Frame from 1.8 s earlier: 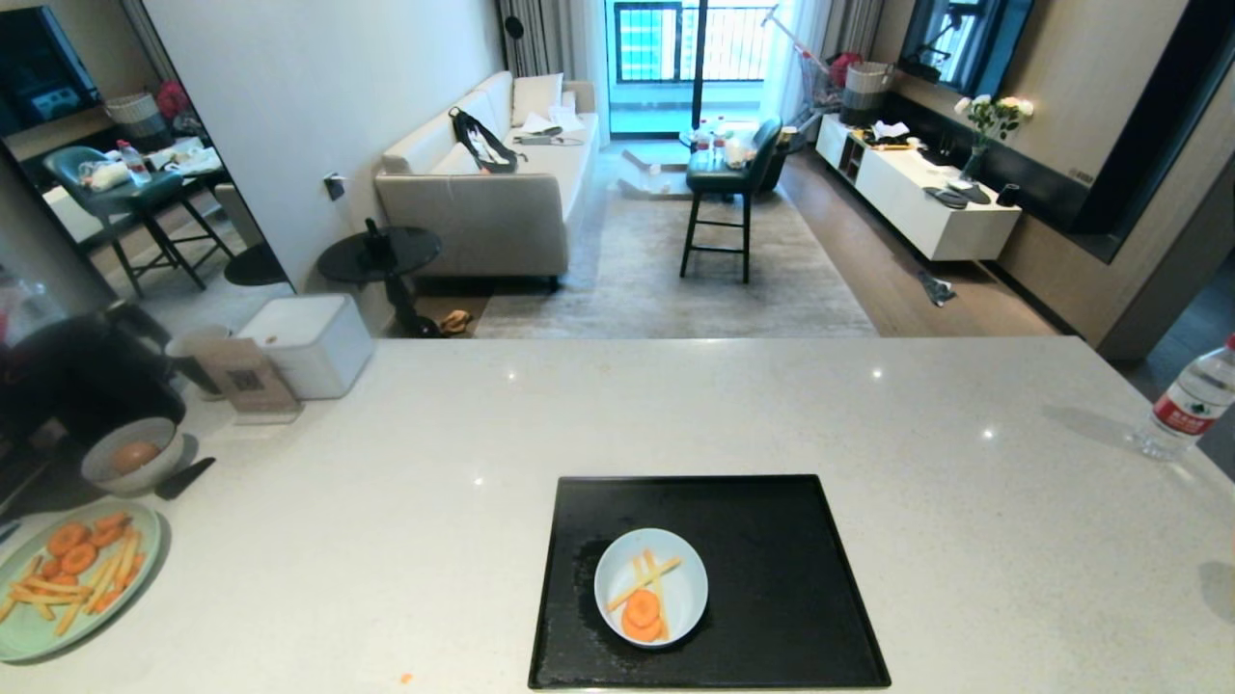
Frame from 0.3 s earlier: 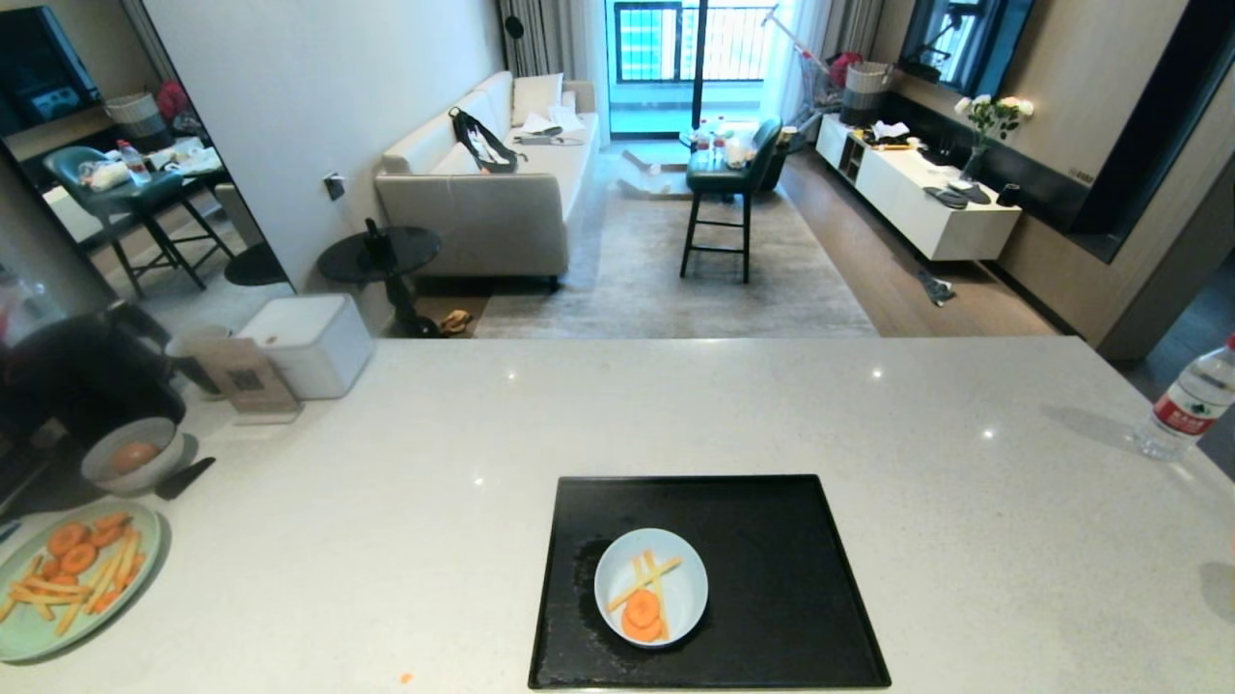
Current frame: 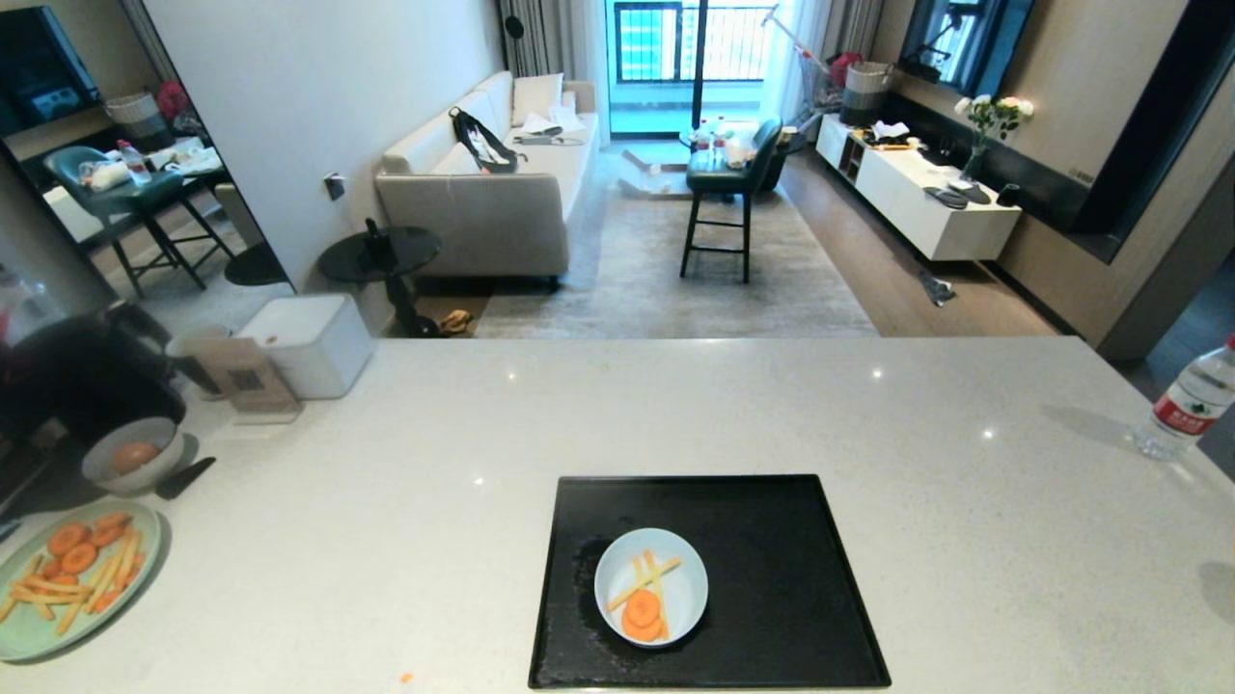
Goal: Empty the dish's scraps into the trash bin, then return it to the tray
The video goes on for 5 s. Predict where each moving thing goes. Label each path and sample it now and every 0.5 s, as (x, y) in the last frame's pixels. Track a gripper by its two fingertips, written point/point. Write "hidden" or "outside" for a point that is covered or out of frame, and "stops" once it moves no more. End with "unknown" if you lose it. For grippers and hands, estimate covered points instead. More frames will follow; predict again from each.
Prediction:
light blue bowl with food scraps: (650, 588) (650, 588) (650, 588) (650, 588) (650, 588) (650, 588) (647, 586) (638, 580) (630, 575) (611, 563) (595, 563)
robot's left gripper: outside (226, 488)/(229, 489) (421, 543)/(432, 556) (533, 521)/(582, 567) (549, 513)/(608, 568) (552, 504)/(613, 559) (553, 512)/(614, 566) (548, 511)/(608, 564) (544, 514)/(603, 568) (556, 523)/(579, 544) (554, 549)/(556, 550)

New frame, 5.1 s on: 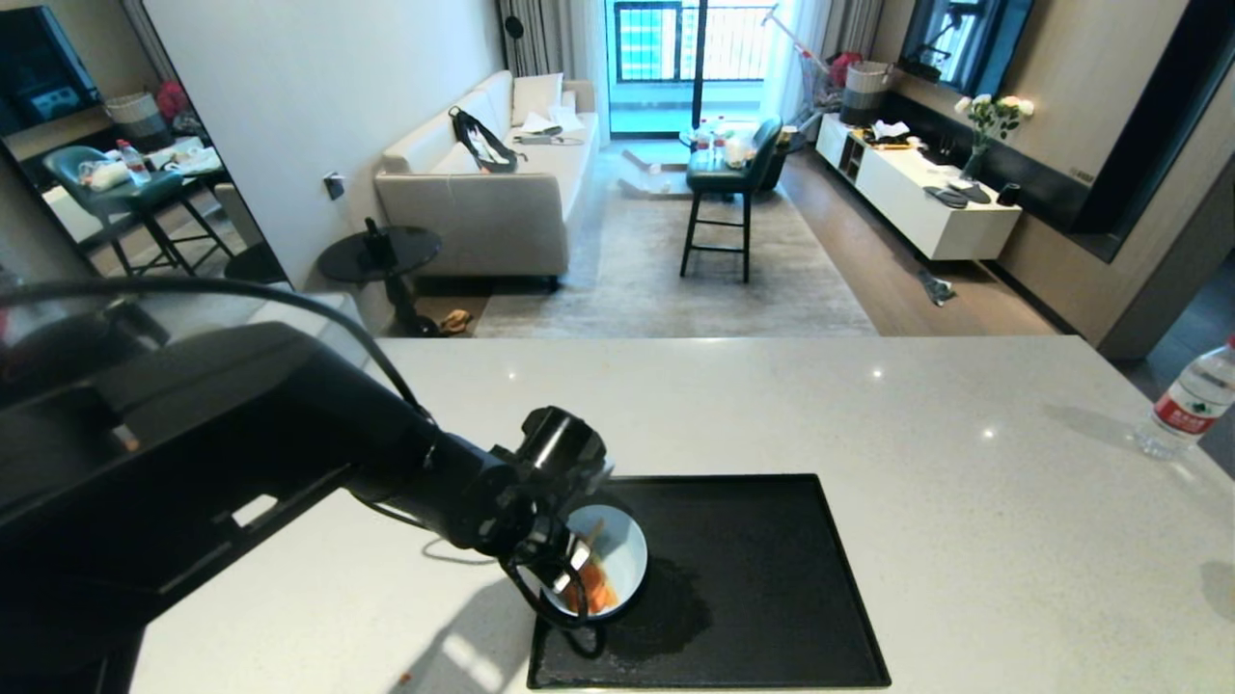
light blue bowl with food scraps: (592, 563) (563, 533) (535, 504) (454, 484) (272, 512) (160, 635) (180, 682) (193, 686) stops
robot's left gripper: (553, 550)/(555, 552) (552, 533)/(553, 534) (527, 488)/(529, 490) (425, 452)/(428, 453) (197, 496)/(200, 496) (45, 655)/(49, 655) outside outside outside outside outside

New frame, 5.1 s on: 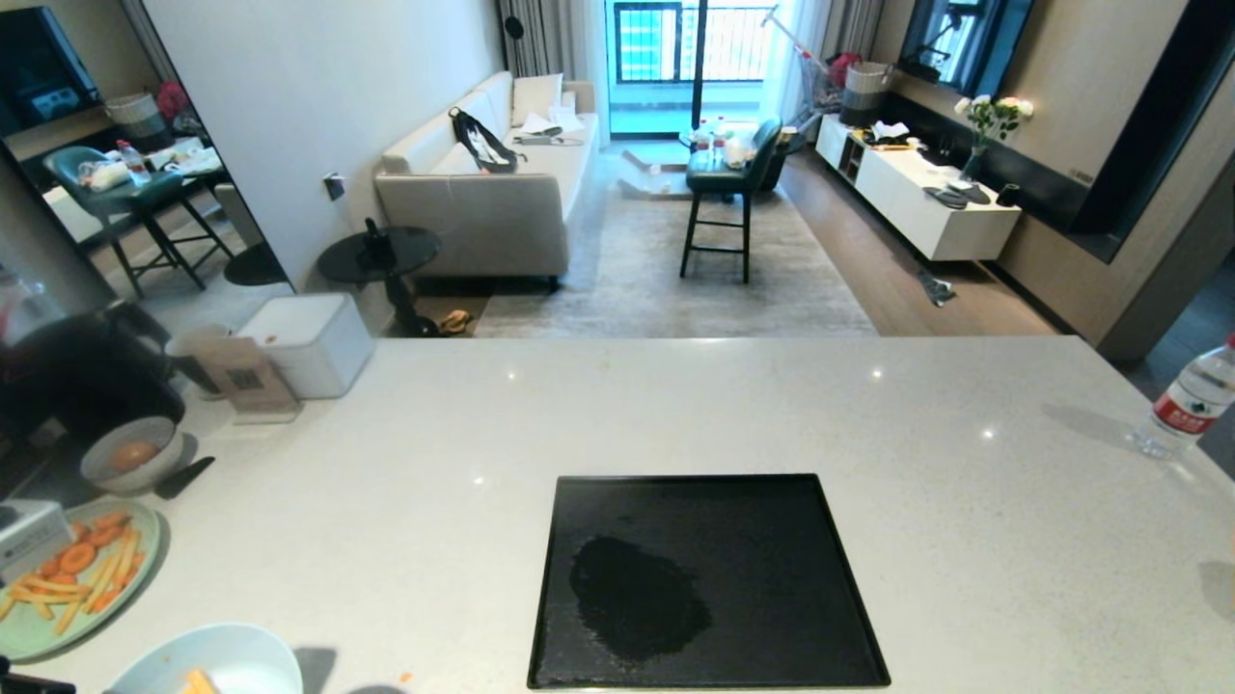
robot's left gripper: outside outside outside outside outside outside (107, 692)/outside (107, 692)/(110, 692) outside outside outside

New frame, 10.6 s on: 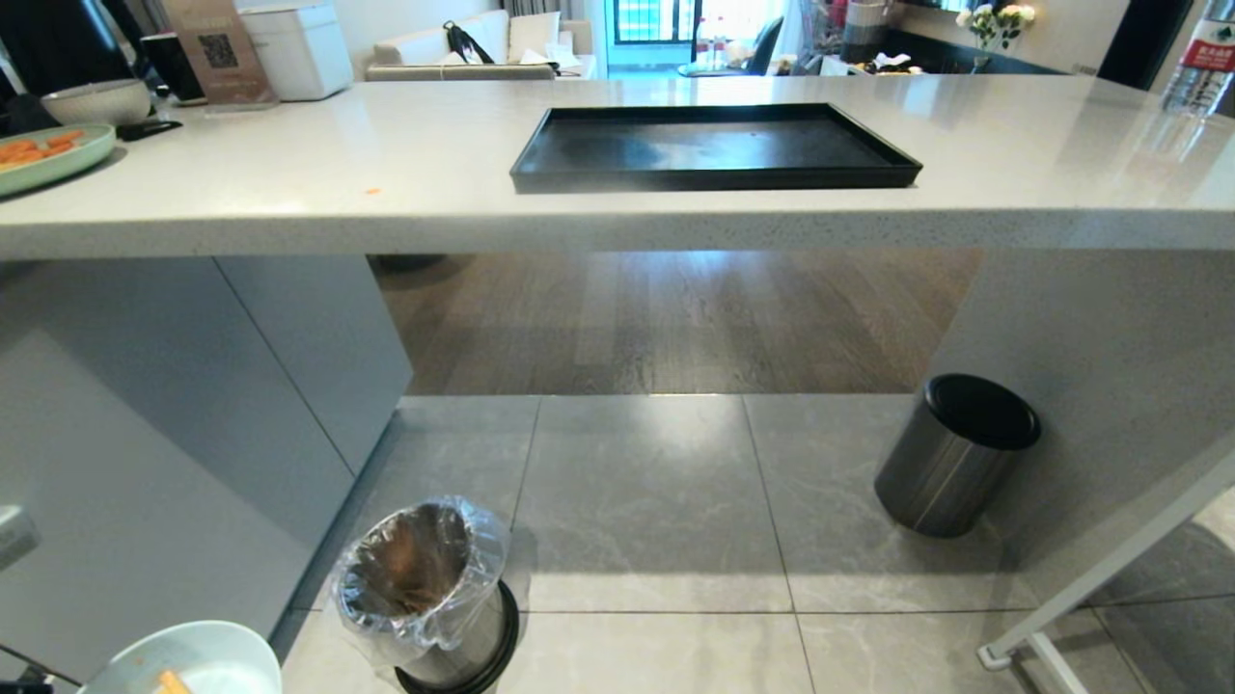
light blue bowl with food scraps: (177, 682) (179, 682) (179, 681) (179, 682) (177, 681) (173, 682) (167, 679) (163, 663) (174, 648) (177, 663) (182, 674)
robot's left gripper: outside outside outside outside outside outside outside outside (100, 678)/(104, 677) (98, 691)/(102, 690) outside

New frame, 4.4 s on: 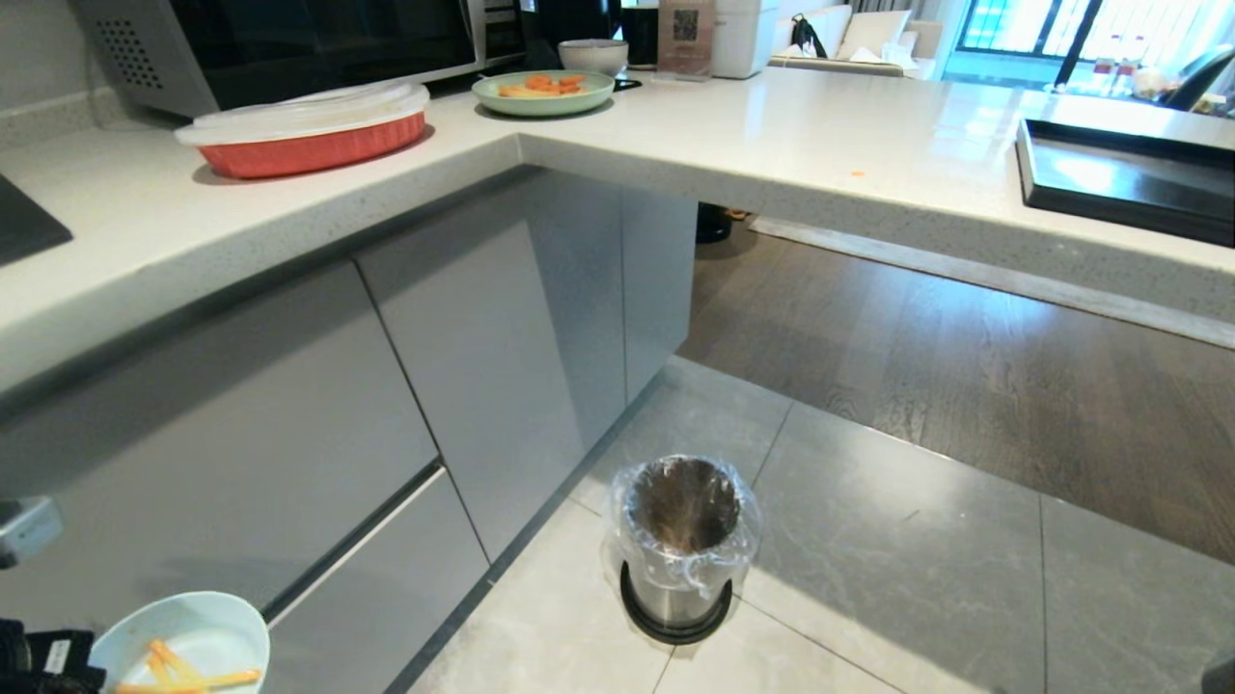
light blue bowl with food scraps: (177, 659) (177, 676) (212, 657) (223, 636) (212, 630) (197, 654) (182, 677) (179, 688) (184, 691) (203, 692) (220, 692)
robot's left gripper: (95, 687)/(99, 686) outside (134, 674)/(137, 674) (146, 646)/(150, 646) (129, 639)/(132, 638) (78, 685)/(82, 685) outside outside outside outside outside

